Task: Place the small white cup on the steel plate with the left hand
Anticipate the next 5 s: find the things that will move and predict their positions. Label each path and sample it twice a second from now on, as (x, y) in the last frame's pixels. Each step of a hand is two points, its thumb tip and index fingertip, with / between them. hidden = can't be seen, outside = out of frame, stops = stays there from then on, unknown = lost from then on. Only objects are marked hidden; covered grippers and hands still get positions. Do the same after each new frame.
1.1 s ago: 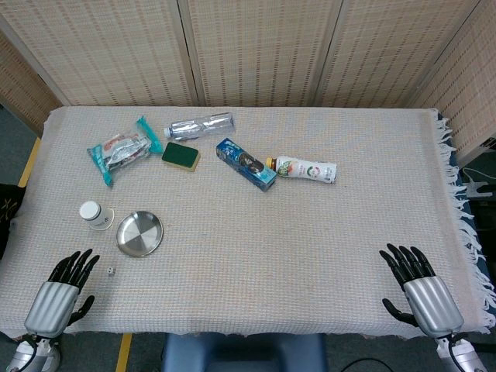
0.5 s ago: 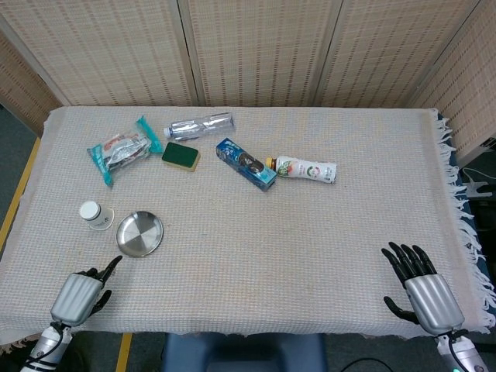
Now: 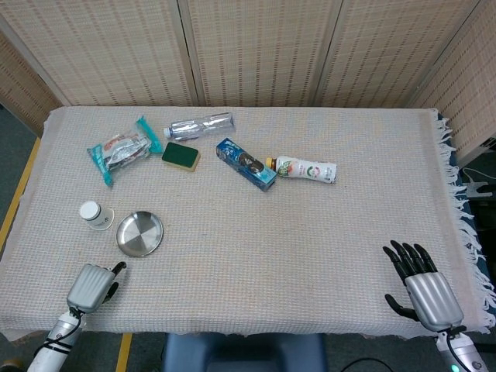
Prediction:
small white die: hidden (112, 270) (112, 270) (122, 253) (143, 234) (138, 233) (136, 232) (136, 232) (136, 232) (136, 232) hidden
small white paper cup: (97, 215) (97, 215) (97, 215) (97, 215) (97, 215) (97, 215) (97, 215) (98, 215) (99, 215) (117, 222) (131, 230)
left robot hand: (117, 284)/(125, 265) (111, 276)/(116, 263) (111, 274)/(114, 264) (122, 257)/(125, 246) (141, 238)/(145, 227) (127, 233)/(133, 208) (108, 227)/(112, 193) (99, 223)/(102, 191) (95, 222)/(96, 200) (110, 230)/(114, 208) (125, 238)/(131, 215)

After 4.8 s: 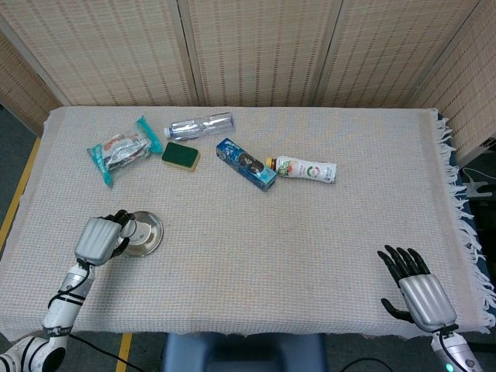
small white paper cup: (135, 231) (126, 228) (122, 231) (113, 227) (113, 229) (114, 230) (116, 231) (107, 229) (84, 240) (78, 244) (81, 239)
round steel plate: (139, 233) (133, 234) (128, 235) (127, 235) (127, 235) (125, 233) stops
left robot hand: (127, 239)/(133, 217) (121, 236)/(127, 212) (127, 243)/(133, 222) (116, 238)/(121, 215) (115, 238)/(119, 215) (116, 238)/(120, 216) (117, 239)/(121, 217) (107, 238)/(110, 217) (83, 249)/(84, 227) (76, 263)/(76, 231) (71, 273)/(66, 231)

